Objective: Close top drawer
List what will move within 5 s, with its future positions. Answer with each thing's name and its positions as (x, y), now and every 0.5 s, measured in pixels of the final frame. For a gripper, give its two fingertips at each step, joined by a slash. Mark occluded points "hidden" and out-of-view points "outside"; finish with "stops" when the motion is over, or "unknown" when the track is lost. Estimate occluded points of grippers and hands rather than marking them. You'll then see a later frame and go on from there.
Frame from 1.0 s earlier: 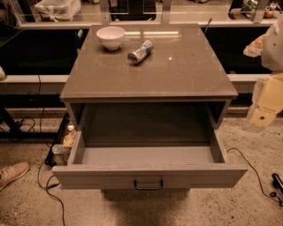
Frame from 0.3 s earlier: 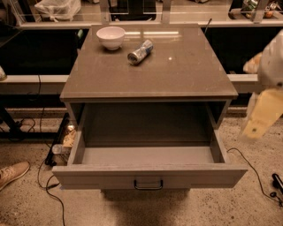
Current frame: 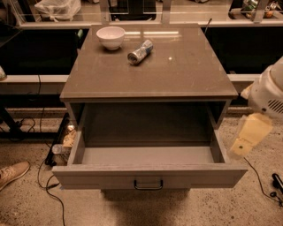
gray drawer with black handle: (149, 152) (149, 152) (149, 152) (149, 152) (149, 152) (149, 152) (149, 152) (148, 146) (148, 138) (148, 133) (147, 125)
robot gripper: (233, 156)/(242, 95) (222, 167)/(238, 121) (222, 168)/(234, 144) (226, 161)/(236, 149) (226, 165)/(234, 154) (225, 180)/(232, 172) (221, 186)/(227, 178) (206, 178)/(211, 172) (195, 170)/(201, 166) (192, 166)/(197, 162) (185, 156)/(190, 152)

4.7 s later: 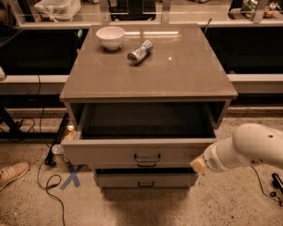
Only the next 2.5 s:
gray drawer with black handle: (148, 131) (147, 122) (147, 113) stops
robot gripper: (191, 165)/(195, 160) (182, 152)/(187, 148) (173, 139)/(178, 136) (172, 135)/(177, 132) (179, 137)/(183, 134) (185, 140)/(190, 137)

